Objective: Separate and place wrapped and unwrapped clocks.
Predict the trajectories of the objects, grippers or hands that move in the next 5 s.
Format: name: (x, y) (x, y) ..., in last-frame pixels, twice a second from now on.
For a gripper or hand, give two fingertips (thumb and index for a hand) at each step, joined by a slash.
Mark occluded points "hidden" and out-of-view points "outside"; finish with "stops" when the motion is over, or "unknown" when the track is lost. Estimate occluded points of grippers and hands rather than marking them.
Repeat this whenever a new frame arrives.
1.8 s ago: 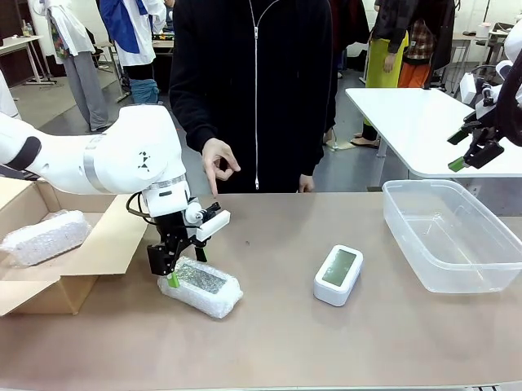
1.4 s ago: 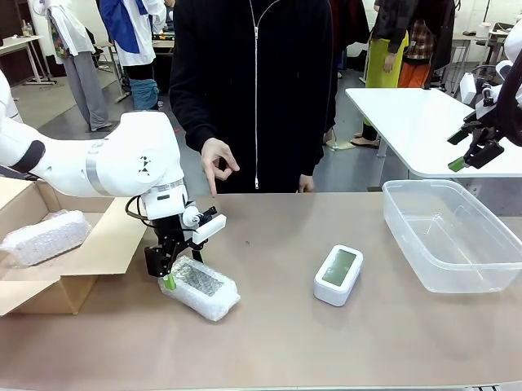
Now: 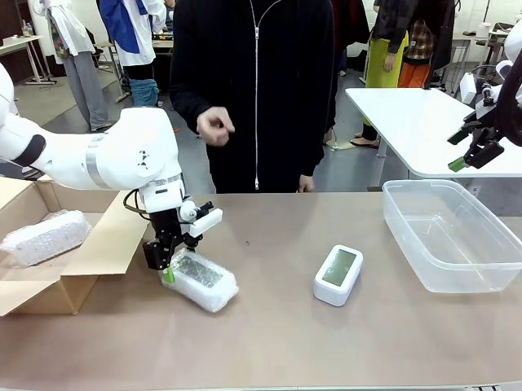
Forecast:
bubble-wrapped clock: (199, 279) (209, 254) (205, 227) (182, 198) (172, 182) (172, 181) (172, 181) (172, 181) (163, 171) (138, 159) (97, 156)
hand on the left: (233, 130)/(226, 135) (218, 150)/(212, 158) (211, 180)/(206, 185) (212, 189)/(207, 193) (212, 188)/(207, 193) (212, 188)/(207, 193) (212, 188)/(207, 193) (212, 188)/(207, 193) (213, 190)/(207, 193) stops
robot's left gripper: (180, 278)/(184, 276) (185, 256)/(202, 238) (189, 229)/(192, 226) (148, 200)/(168, 183) (142, 186)/(157, 172) (142, 188)/(159, 171) (142, 188)/(159, 171) (142, 188)/(159, 171) (142, 183)/(154, 167) (115, 164)/(117, 149) (67, 148)/(53, 137)

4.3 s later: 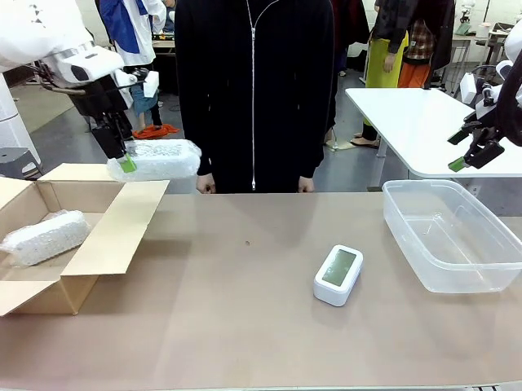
bubble-wrapped clock: (154, 160) (113, 157) (72, 154) (58, 171) (69, 201) (72, 210) (85, 235) (88, 239) stops
robot's left gripper: (130, 170)/(134, 154) (87, 153)/(80, 140) (52, 154)/(31, 148) (62, 183)/(33, 183) (74, 215)/(47, 215) (73, 218)/(43, 217) (73, 217)/(41, 217) (71, 213)/(39, 214) (51, 200)/(15, 199) (46, 194)/(10, 191) (46, 194)/(10, 191)

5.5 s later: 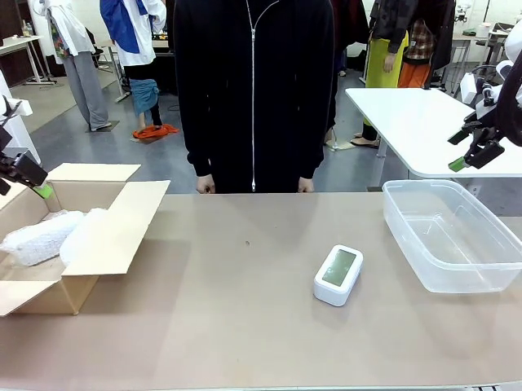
hand on the left: (214, 192)/(207, 194) (214, 192)/(207, 194) (214, 192)/(208, 194) (214, 192)/(208, 194) (214, 192)/(208, 194) (214, 192)/(208, 194) (214, 192)/(208, 194) (214, 192)/(207, 194) (206, 192)/(199, 194) (200, 192)/(193, 195) (205, 192)/(198, 194)
hand on the right: (299, 191)/(305, 193) (300, 191)/(306, 193) (300, 191)/(306, 193) (300, 191)/(306, 193) (300, 191)/(306, 193) (303, 191)/(309, 193) (309, 190)/(316, 191) (307, 164)/(330, 170) (293, 147)/(325, 160) (281, 146)/(312, 165) (282, 147)/(314, 166)
robot's left gripper: (46, 194)/(10, 191) (45, 193)/(9, 190) (8, 179)/outside outside outside outside stops

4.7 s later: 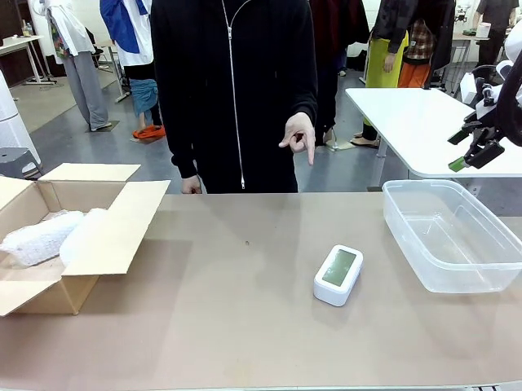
white digital clock: (338, 275) (338, 275) (338, 275) (338, 275) (338, 275) (338, 275) (338, 275) (338, 275) (338, 275) (337, 275) (344, 266)
hand on the left: (201, 192)/(194, 195) (208, 192)/(201, 194) (213, 192)/(206, 194) stops
hand on the right: (279, 146)/(311, 165) (285, 147)/(315, 167) (285, 148)/(313, 169) (285, 149)/(314, 169) (288, 149)/(318, 169) (290, 149)/(320, 169) (291, 148)/(321, 169) (292, 149)/(322, 169) (292, 150)/(323, 170) (292, 151)/(323, 170) (297, 104)/(315, 119)
robot's right gripper: (453, 143)/(453, 167) (425, 126)/(432, 152) (370, 128)/(393, 154) (334, 157)/(366, 182) (312, 209)/(346, 233) (325, 244)/(360, 264) (327, 258)/(362, 278) (320, 261)/(355, 281) (319, 270)/(354, 289) (323, 274)/(346, 287) (333, 277)/(342, 282)

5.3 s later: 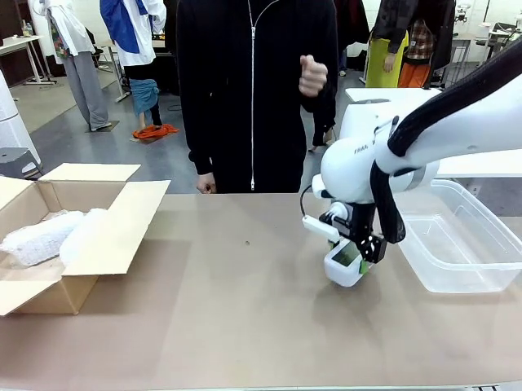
white digital clock: (352, 258) (371, 210) (376, 172) (366, 166) (363, 165) (364, 165) (365, 165) (406, 175) (441, 199) (457, 219) (455, 229)
hand on the right: (303, 57)/(307, 67) (298, 154)/(303, 158) (299, 189)/(303, 191) stops
robot's right gripper: (346, 262)/(353, 266) (360, 212)/(371, 221) (364, 173)/(371, 180) (348, 159)/(361, 174) (350, 159)/(364, 175) (350, 159)/(364, 175) (350, 159)/(364, 175) (389, 167)/(395, 182) (444, 203)/(433, 213) (456, 209)/(436, 212) (440, 232)/(416, 236)

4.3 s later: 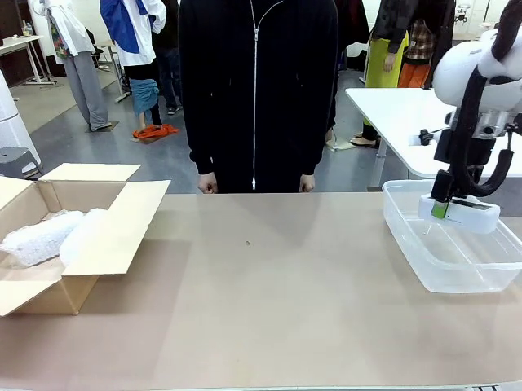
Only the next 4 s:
white digital clock: (458, 214) (456, 225) (453, 236) (450, 247) (445, 250) stops
robot's right gripper: (457, 210)/(440, 216) (444, 222)/(420, 225) (450, 236)/(425, 242) (457, 241)/(429, 247) (456, 240)/(423, 244) (466, 213)/(433, 218) (482, 182)/(447, 188) (485, 175)/(450, 181) (485, 176)/(450, 182)

